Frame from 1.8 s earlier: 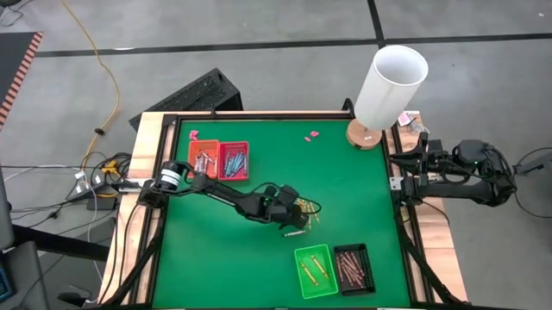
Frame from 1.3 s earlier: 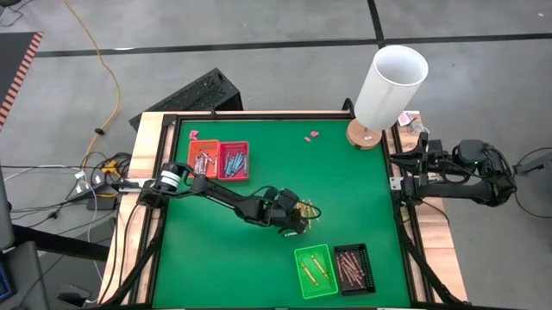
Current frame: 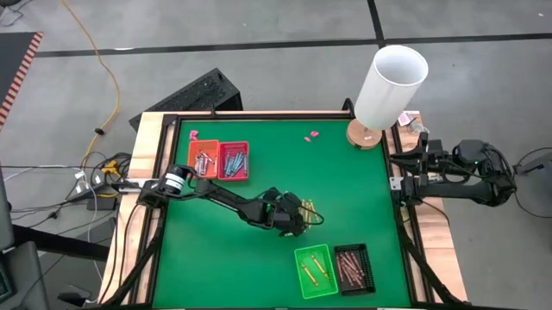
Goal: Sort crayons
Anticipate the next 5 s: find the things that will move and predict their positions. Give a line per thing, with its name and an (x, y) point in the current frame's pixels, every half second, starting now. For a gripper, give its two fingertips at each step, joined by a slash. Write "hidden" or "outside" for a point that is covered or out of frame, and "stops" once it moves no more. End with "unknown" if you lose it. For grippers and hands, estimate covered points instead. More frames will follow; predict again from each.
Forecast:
robot's left gripper: (295, 204)/(299, 209) (293, 204)/(297, 210) (294, 207)/(297, 214) (295, 206)/(296, 213) (289, 207)/(291, 214) (291, 207)/(293, 214) (288, 209)/(290, 216) (290, 213)/(291, 218) (287, 214)/(288, 219) (284, 216)/(284, 216) (294, 214)/(294, 214)

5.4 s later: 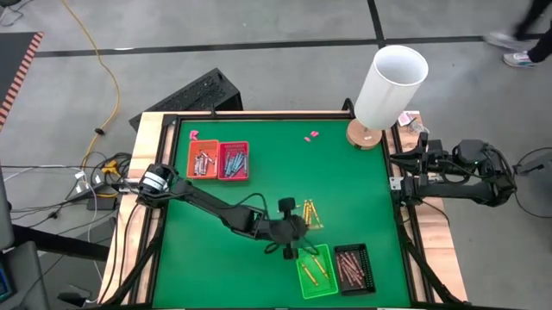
yellow crayon: (310, 227) (322, 263) (322, 268) (323, 268) (317, 272) (309, 273) stops
yellow crayon: (289, 208) (289, 208) (289, 208) (289, 208) (289, 208) (289, 208) (289, 208) (289, 208) (291, 209) (300, 212) (312, 216)
robot's left gripper: (309, 226)/(309, 226) (319, 262)/(319, 262) (318, 268)/(318, 268) (318, 267)/(318, 267) (321, 265)/(319, 268) (319, 231)/(319, 240) (297, 208)/(299, 215) (286, 205)/(288, 212) (285, 212)/(285, 213) (292, 208)/(292, 209) (306, 212)/(306, 213)

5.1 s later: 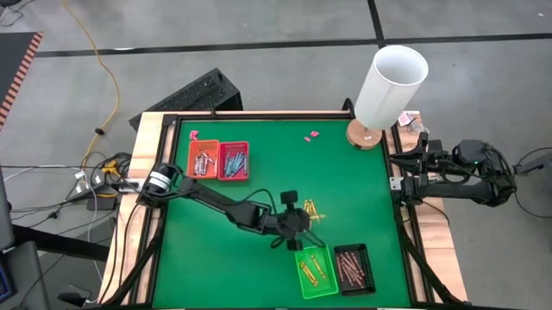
yellow crayon: (315, 217) (321, 250) (319, 265) (321, 271) (325, 276) (322, 272) (320, 268) (322, 263) stops
robot's left gripper: (310, 217)/(310, 218) (319, 256)/(318, 257) (315, 270)/(314, 270) (317, 270)/(316, 271) (323, 270)/(323, 271) (315, 270)/(314, 270) (316, 268)/(312, 272) (321, 217)/(323, 225) (303, 196)/(308, 202) (299, 201)/(304, 206) (303, 202)/(308, 207)

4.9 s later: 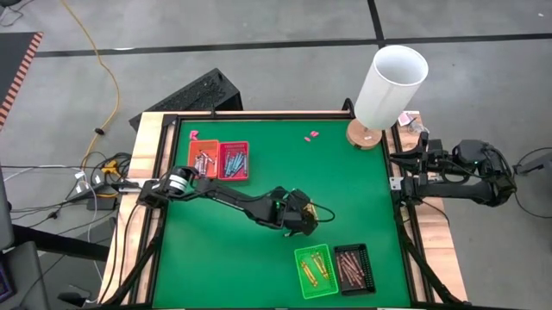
yellow crayon: hidden hidden hidden (304, 211) hidden (304, 211) (304, 211) hidden hidden (326, 242) (332, 255)
robot's left gripper: (302, 202)/(308, 208) (306, 207)/(311, 213) (297, 208)/(301, 212) (294, 202)/(298, 207) (304, 205)/(308, 209) (296, 206)/(299, 210) (293, 210)/(294, 211) (301, 215)/(301, 215) (319, 218)/(319, 218) (332, 239)/(332, 239) (339, 256)/(339, 256)

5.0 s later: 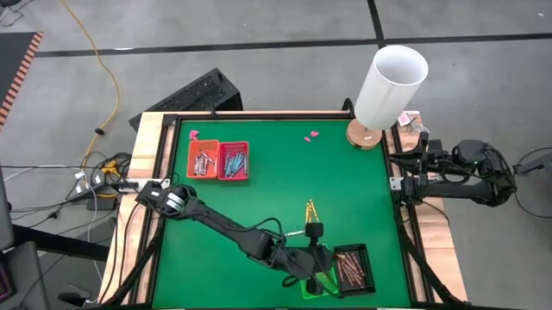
yellow crayon: (333, 256) (322, 261) (313, 265) stops
yellow crayon: (314, 210) (314, 210) (314, 210) (314, 210) hidden hidden hidden (327, 208) stops
robot's left gripper: (339, 258)/(339, 258) (332, 265)/(332, 265) (326, 249)/(326, 249) (323, 217)/(324, 225) (319, 201)/(323, 208) (309, 206)/(311, 212) (294, 206)/(298, 212) (295, 204)/(297, 210) (282, 205)/(286, 210) (282, 210)/(287, 215) (284, 215)/(284, 215)

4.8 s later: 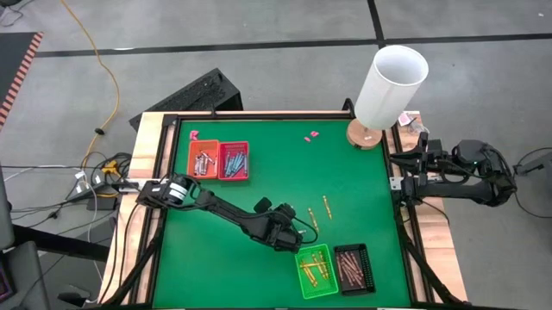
yellow crayon with pale label: (294, 233) hidden hidden (295, 234) (296, 235) (296, 235) (293, 222) (302, 223) (313, 252) (309, 261) (308, 270)
robot's left gripper: (284, 215)/(285, 216) (290, 215)/(290, 215) (296, 211)/(296, 211) (294, 223)/(295, 230) (296, 228)/(298, 239) (290, 230)/(292, 237) (289, 224)/(289, 224) (300, 223)/(300, 223) (315, 254)/(315, 254) (319, 265)/(319, 265) (318, 256)/(316, 264)

